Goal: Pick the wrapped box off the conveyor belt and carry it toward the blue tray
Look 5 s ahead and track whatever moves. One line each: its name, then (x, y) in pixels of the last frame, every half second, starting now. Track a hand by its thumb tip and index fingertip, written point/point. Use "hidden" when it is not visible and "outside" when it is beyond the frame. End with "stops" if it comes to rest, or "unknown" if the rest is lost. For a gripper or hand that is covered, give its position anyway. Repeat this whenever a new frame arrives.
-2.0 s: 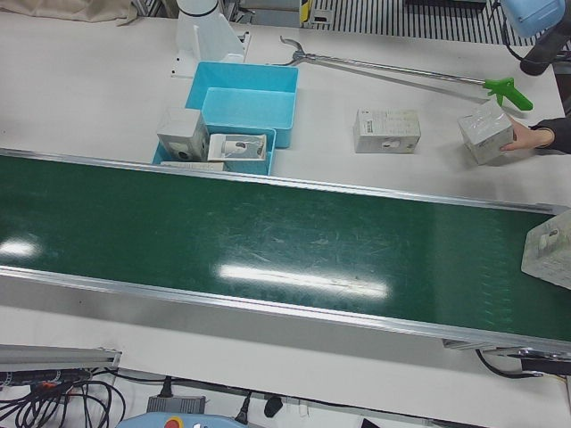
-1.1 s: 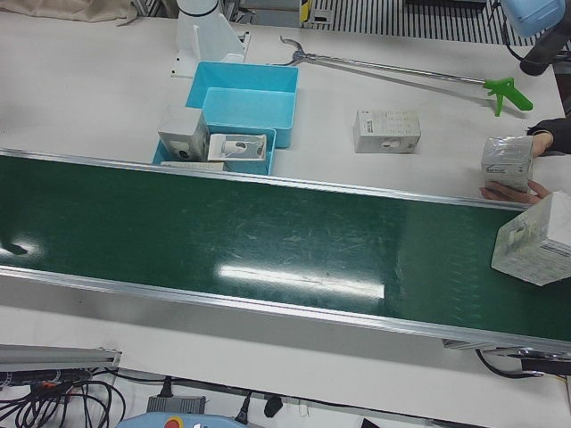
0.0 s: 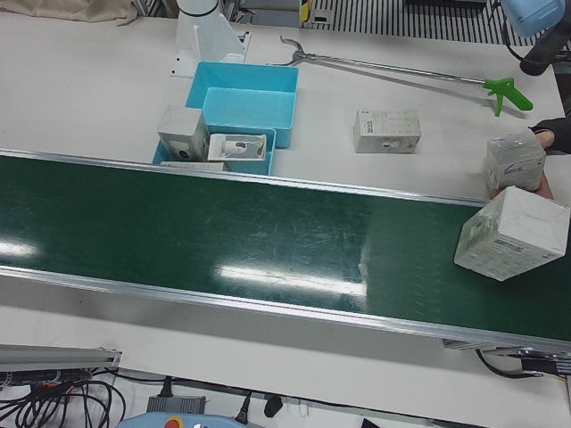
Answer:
large plastic-wrapped white box: (511, 233) (493, 231) (474, 229) (456, 227) (437, 225) (419, 223) (401, 221) (382, 219) (363, 217) (344, 215) (326, 213)
small wrapped white box: (515, 163) (511, 156) (503, 156) (496, 156) (500, 159) (502, 161) (502, 163) (502, 165) (506, 165) (511, 164) (516, 164)
human hand on the left: (534, 143)/(505, 140) (537, 142)/(491, 136) (528, 145)/(493, 137) (522, 148)/(496, 137) (526, 146)/(498, 135) (528, 146)/(497, 137) (528, 146)/(491, 141) (527, 146)/(486, 145) (507, 144)/(473, 136) (485, 141)/(459, 126) (462, 138)/(445, 116)
human hand on the right: (542, 174)/(492, 190) (528, 175)/(501, 173) (525, 175)/(495, 175) (524, 175)/(491, 177) (524, 174)/(501, 172) (523, 176)/(503, 173) (521, 180)/(498, 179) (519, 184)/(493, 185) (525, 183)/(494, 183) (532, 180)/(496, 181) (539, 178)/(498, 178)

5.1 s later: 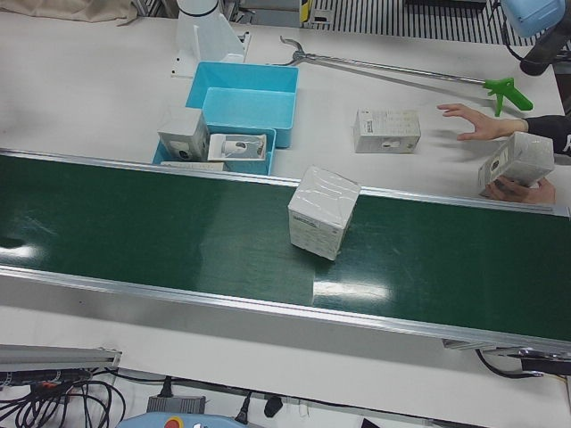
large plastic-wrapped white box: (322, 212) (304, 210) (286, 208) (267, 206) (250, 204) (232, 202) (215, 200) (198, 198) (181, 196) (165, 195) (148, 193)
small wrapped white box: (517, 164) (515, 164) (515, 164) (514, 167) (516, 167) (511, 174) (511, 176) (512, 176) (512, 175) (510, 174) (508, 173)
small wrapped white box: (386, 131) (393, 131) (408, 132) (436, 136) (467, 138) (496, 149) (497, 154) (488, 157) (486, 155) (494, 148) (499, 137)
human hand on the left: (458, 137)/(443, 114) (432, 146)/(422, 121) (426, 150)/(419, 128) (454, 150)/(448, 133) (491, 140)/(475, 117) (525, 140)/(472, 144) (526, 139)/(472, 146) (514, 138)/(476, 136) (509, 138)/(477, 133) (515, 141)/(477, 136) (520, 139)/(482, 130)
human hand on the right: (541, 177)/(499, 177) (539, 177)/(495, 177) (538, 179)/(493, 180) (537, 182)/(492, 185) (540, 182)/(495, 185) (537, 187)/(499, 194) (536, 189)/(497, 196) (536, 190)/(492, 195) (534, 190)/(489, 195) (531, 187)/(488, 196) (532, 185)/(492, 196)

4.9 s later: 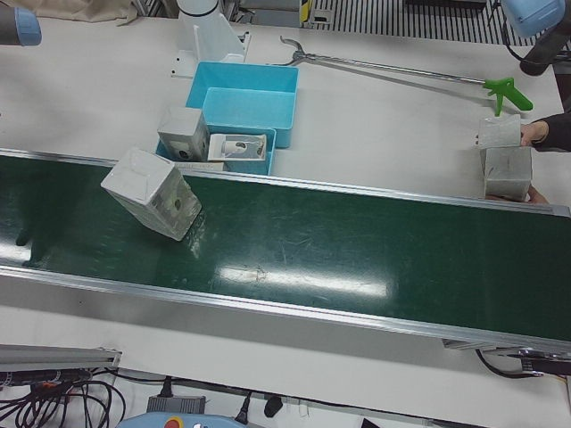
large plastic-wrapped white box: (152, 193) (135, 191) (119, 189) (103, 188) (88, 186) (72, 184) (57, 181) (47, 180) (34, 172) (16, 145) (70, 97)
small wrapped white box: (508, 174) (508, 169) (505, 167) (496, 170) (486, 173) (491, 177) (522, 179) (514, 177) (506, 176) (501, 178) (497, 179)
small wrapped white box: (500, 143) (495, 120) (486, 109) (470, 118) (453, 128) (442, 133) (444, 126) (448, 121) (459, 116) (487, 114) (490, 135)
five-fingered robot hand: outside outside (14, 142)/(2, 208) (20, 141)/(7, 207) (27, 141)/(12, 207) (34, 140)/(18, 203) (41, 139)/(22, 193) (39, 141)/(22, 192) (33, 136)/(20, 188) (14, 113)/(13, 172) (52, 68)/(43, 108)
human hand on the left: (519, 143)/(477, 138) (520, 127)/(499, 102) (515, 121)/(507, 84) (501, 131)/(492, 98) (486, 141)/(477, 113) (476, 150)/(468, 126) (476, 156)/(471, 135) (472, 146)/(475, 128) (479, 133)/(484, 115) (518, 114)/(511, 85) (516, 113)/(503, 105)
human hand on the right: (529, 185)/(487, 196) (540, 182)/(509, 193) (543, 180)/(519, 192) (533, 183)/(510, 195) (523, 186)/(500, 197) (523, 188)/(500, 197) (542, 186)/(519, 193) (536, 186)/(504, 195) (529, 187)/(492, 197) (521, 195)/(492, 198) (524, 198)/(495, 199)

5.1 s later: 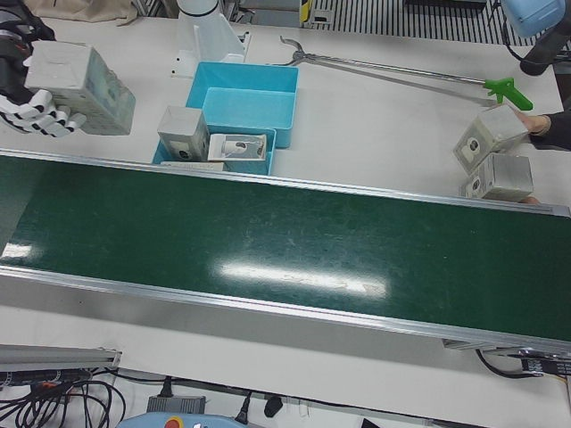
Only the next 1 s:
large plastic-wrapped white box: (82, 87) (137, 112) (183, 133)
five-fingered robot hand: (61, 60)/(50, 95) (126, 85)/(119, 122) (181, 106)/(177, 145)
human hand on the left: (515, 113)/(501, 111) (516, 129)/(499, 121) (517, 143)/(498, 130)

